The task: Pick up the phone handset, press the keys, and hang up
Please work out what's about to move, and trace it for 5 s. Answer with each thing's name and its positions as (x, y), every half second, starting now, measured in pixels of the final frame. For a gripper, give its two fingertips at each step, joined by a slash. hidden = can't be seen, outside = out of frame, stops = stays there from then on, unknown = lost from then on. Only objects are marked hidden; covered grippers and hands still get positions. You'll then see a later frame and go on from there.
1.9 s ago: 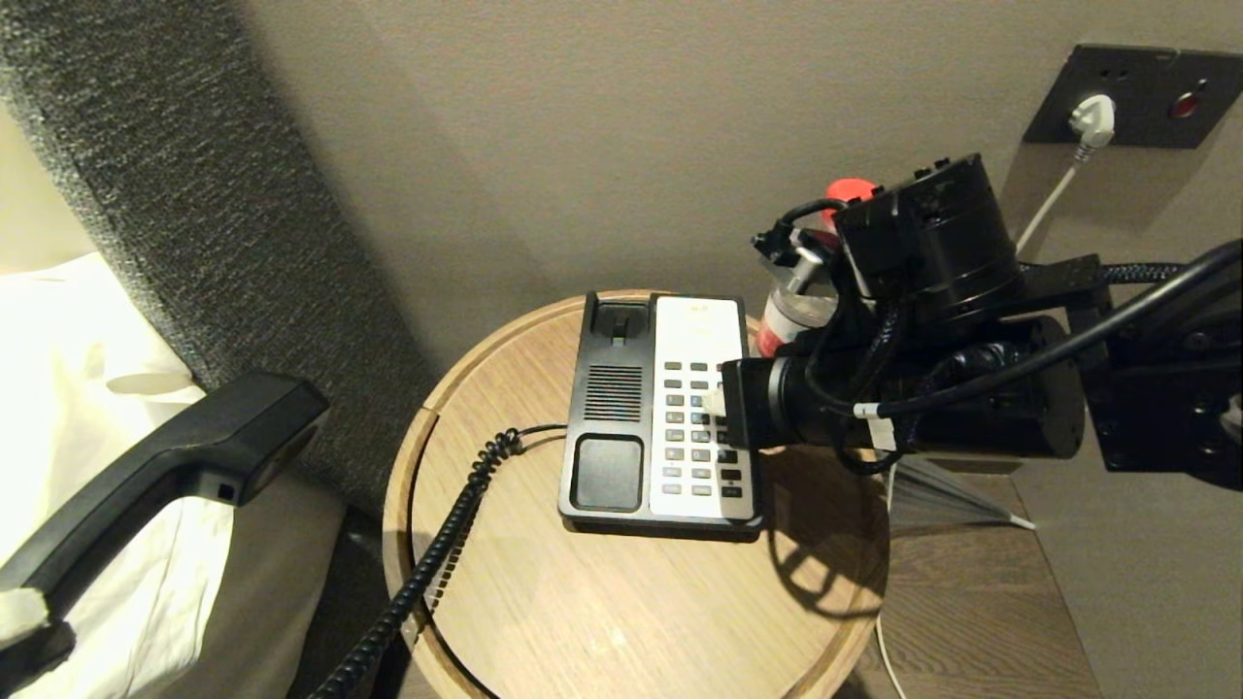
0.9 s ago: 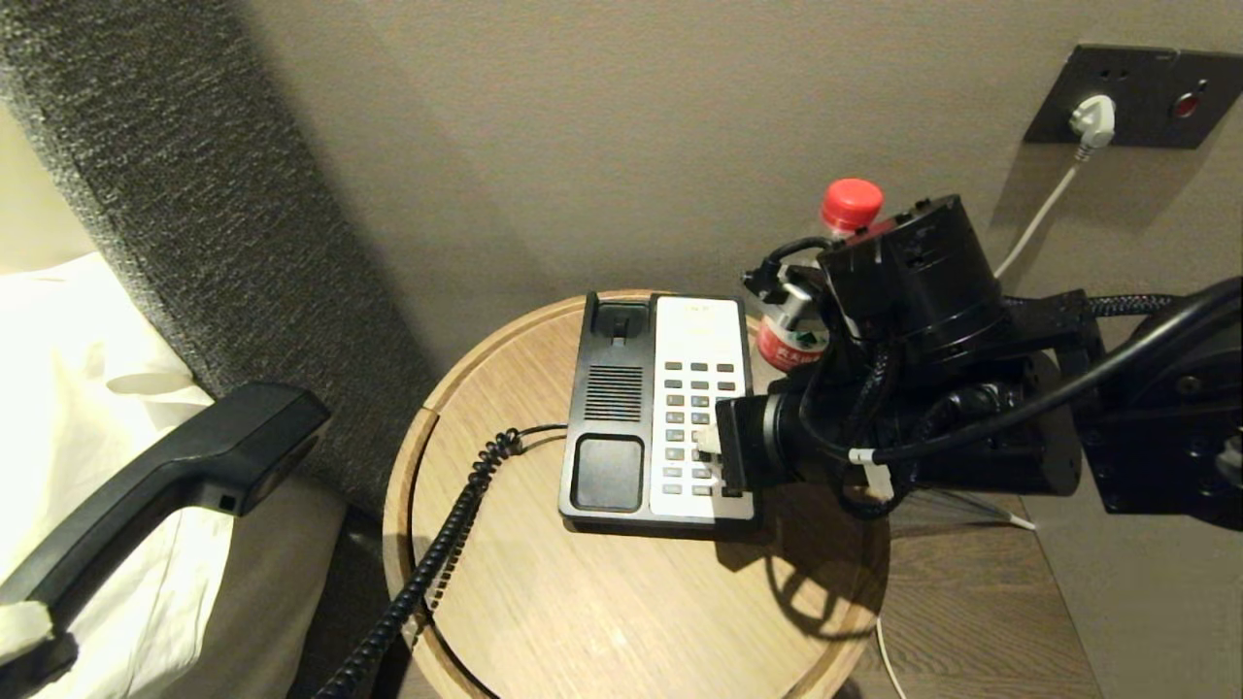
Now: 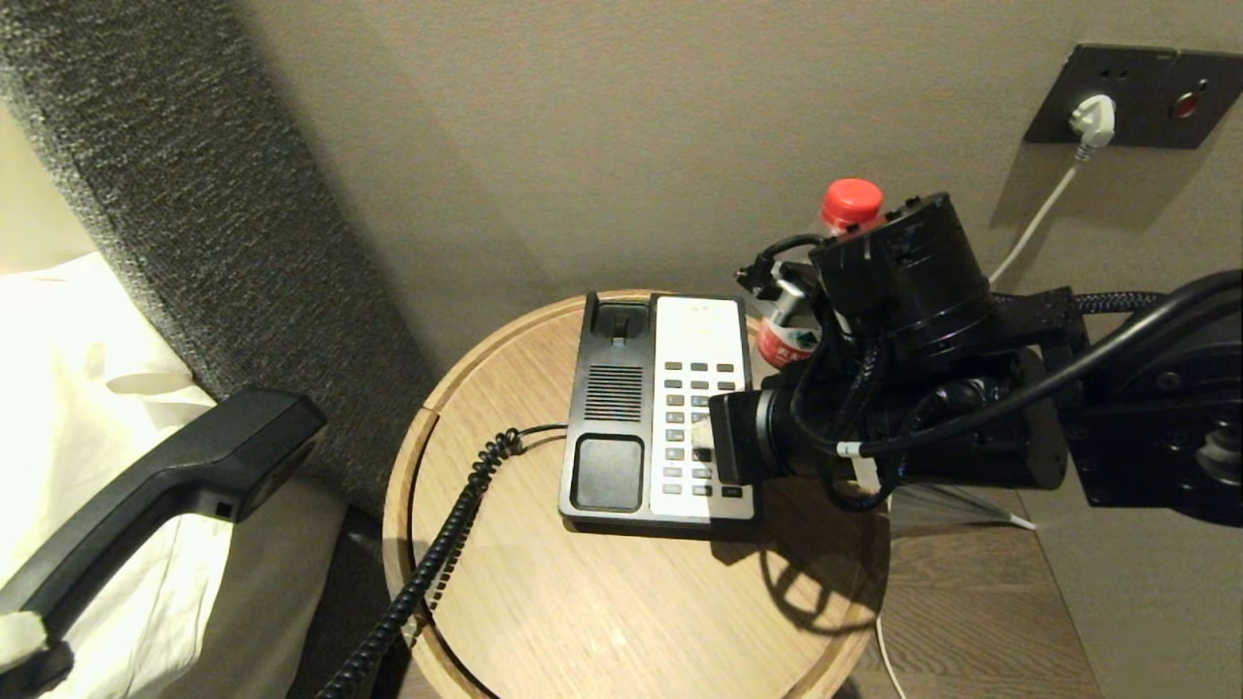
black phone handset: (126, 542) (128, 544) (126, 546) (126, 548) (127, 550) (128, 554) (128, 556) (128, 559) (130, 565) (135, 571) (143, 576)
robot's left gripper: (68, 644)/(40, 618) (69, 646)/(41, 621) (66, 650)/(37, 625) (66, 650)/(38, 625) (69, 652)/(41, 628) (69, 656)/(42, 632) (70, 663)/(41, 640) (67, 665)/(38, 643) (68, 673)/(40, 653) (76, 677)/(51, 657) (88, 685)/(65, 666)
robot's right gripper: (698, 438)/(700, 438) (698, 439)/(700, 439) (701, 435)/(704, 435) (714, 436)/(717, 435) (715, 449)/(718, 449) (712, 453)/(714, 452) (707, 452)/(709, 452) (703, 458)/(705, 457) (705, 457)/(707, 456) (726, 461)/(729, 460) (745, 503)/(747, 502)

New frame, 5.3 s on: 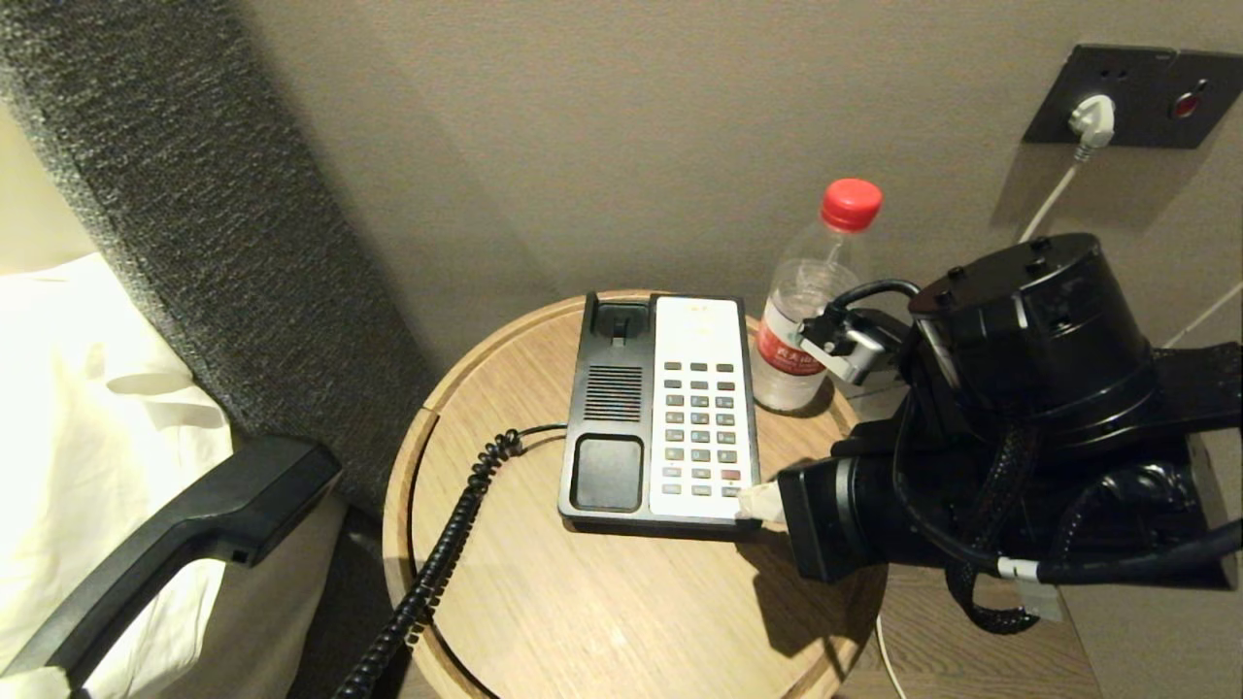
black phone handset: (148, 579) (150, 583) (152, 585) (154, 589) (157, 592) (156, 595) (168, 592) (205, 567) (311, 478) (515, 419) (573, 388)
robot's left gripper: (91, 689)/(69, 670) (91, 696)/(69, 679) outside/(69, 685) outside/(68, 692) outside/(74, 697) outside outside (136, 658)/(121, 664) (309, 453)/(333, 445) (503, 379)/(549, 379) (540, 350)/(586, 350)
robot's right gripper: (745, 507)/(748, 506) (737, 508)/(740, 508) (733, 504)/(735, 503) (735, 495)/(737, 494) (732, 492)/(734, 491) (733, 496)/(735, 495) (739, 457)/(741, 457) (781, 427)/(784, 427) (836, 384)/(838, 384) (877, 345)/(879, 345) (890, 357)/(893, 357)

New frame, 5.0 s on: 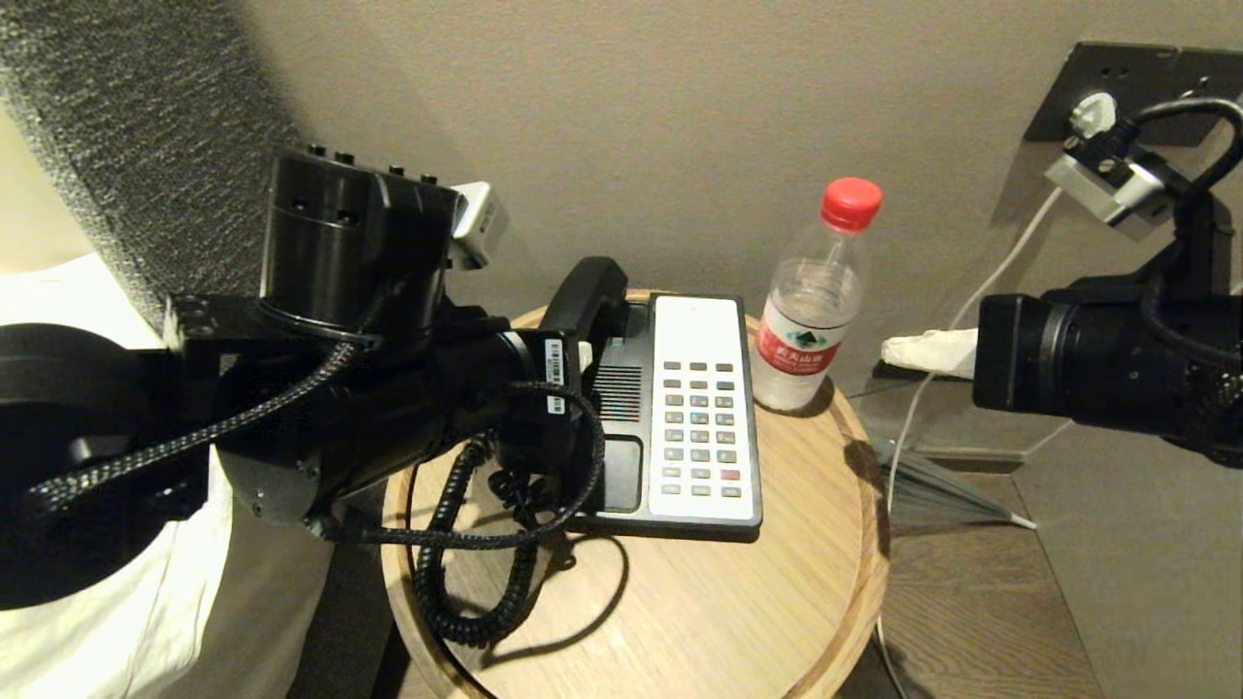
black phone handset: (573, 388) (581, 390) (589, 392) (594, 393) (596, 394) stops
robot's left gripper: (540, 350)/(586, 350) (541, 329)/(588, 327) (558, 346)/(605, 345) (561, 357)/(607, 359) (564, 360)/(611, 362) (580, 367)/(627, 371) (587, 380)/(633, 385) (567, 378)/(658, 388) (545, 358)/(641, 362) (509, 327)/(514, 327) (528, 354)/(533, 354)
robot's right gripper: (890, 357)/(893, 357) (890, 370)/(893, 370) (892, 371)/(895, 371) (894, 373)/(896, 373) (892, 375)/(894, 375) (891, 382)/(894, 382) (888, 381)/(890, 381) (886, 393)/(889, 393) stops

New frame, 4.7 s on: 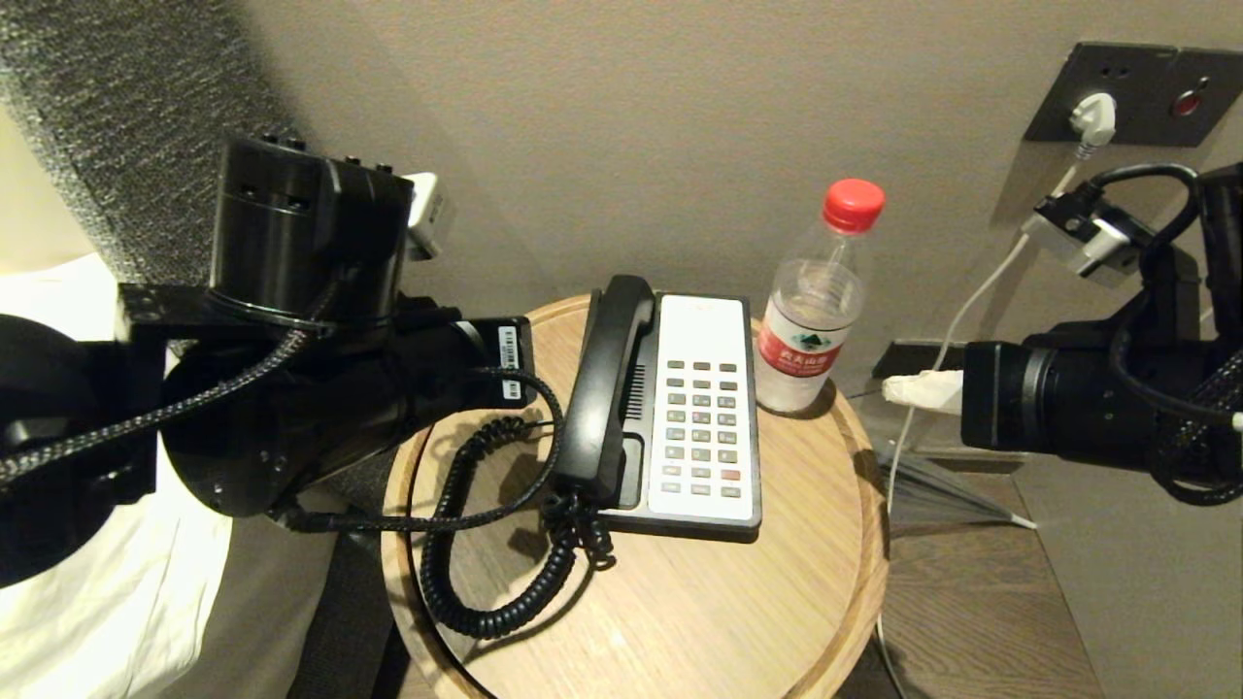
robot's left gripper: (508, 342)/(513, 341) (537, 362)/(541, 362) (550, 375)/(555, 375) (569, 370)/(574, 371) (579, 372)/(584, 372) (577, 374)/(581, 374) (506, 352)/(511, 352) (361, 349)/(365, 348) (296, 356)/(300, 354) (293, 363)/(297, 361) (293, 370)/(297, 368)
robot's right gripper: (891, 394)/(894, 394) (891, 395)/(894, 395) (885, 396)/(887, 396) (881, 406)/(883, 406) (881, 412)/(883, 412) (878, 413)/(880, 413) (872, 417)/(874, 417) (794, 453)/(796, 453) (758, 476)/(760, 476) (743, 491)/(745, 490) (732, 494)/(735, 493)

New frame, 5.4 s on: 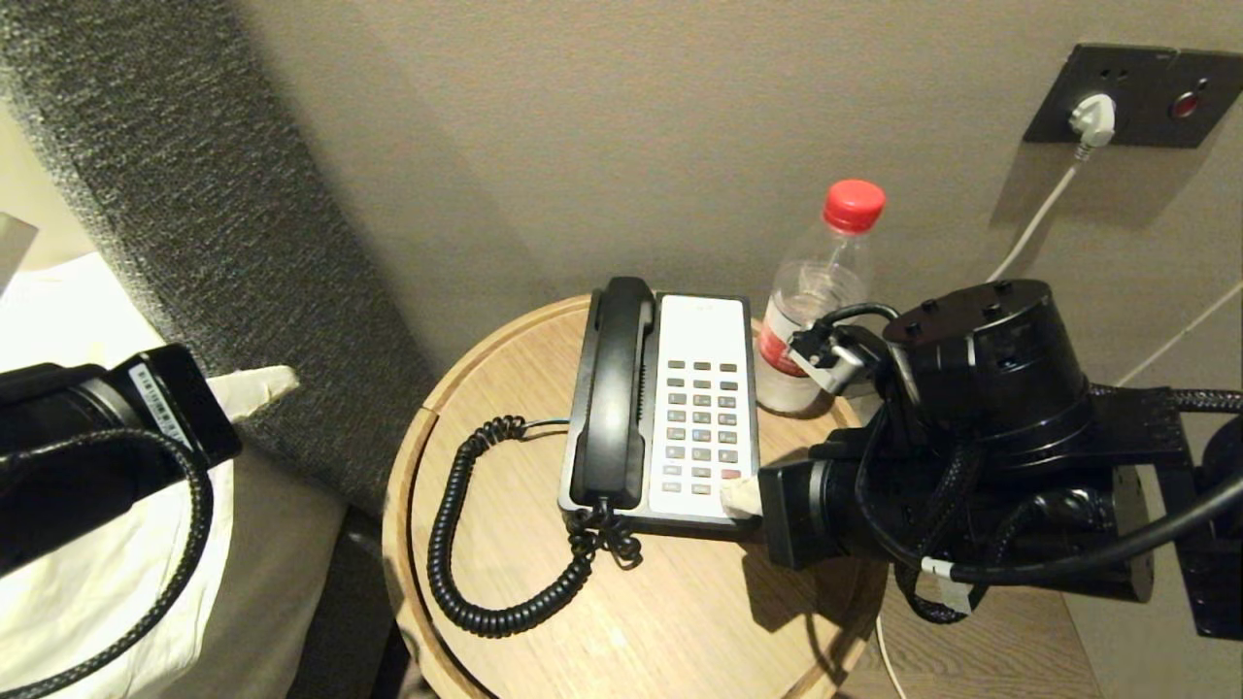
robot's left gripper: (290, 379)/(295, 377) (279, 383)/(283, 381) (202, 407)/(206, 404) (15, 578)/(21, 575) outside outside outside outside stops
robot's right gripper: (731, 496)/(734, 495) (739, 474)/(741, 473) (794, 426)/(797, 426) (905, 386)/(907, 386) (1024, 387)/(1026, 388) (1142, 388)/(1143, 389) (1236, 414)/(1238, 415) outside outside outside outside

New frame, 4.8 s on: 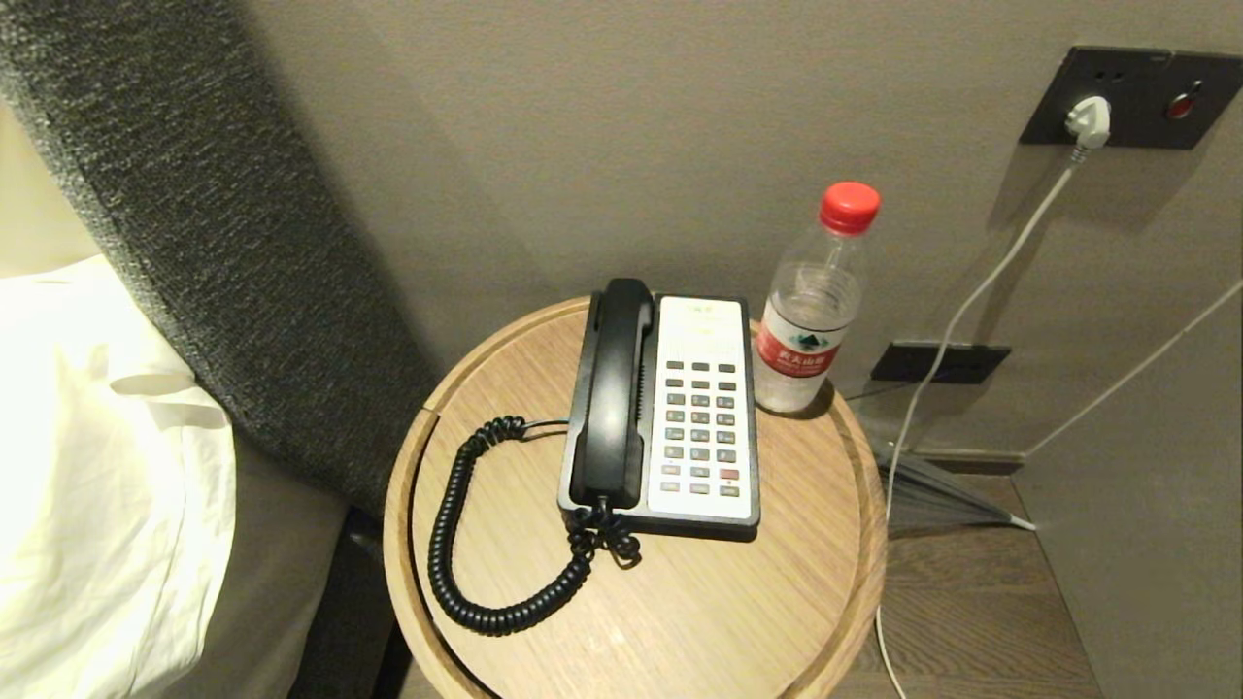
black phone handset: (614, 392) (614, 392) (614, 392) (614, 392) (614, 392) (614, 392) (614, 392) (614, 394) (614, 403) (616, 416) (618, 425)

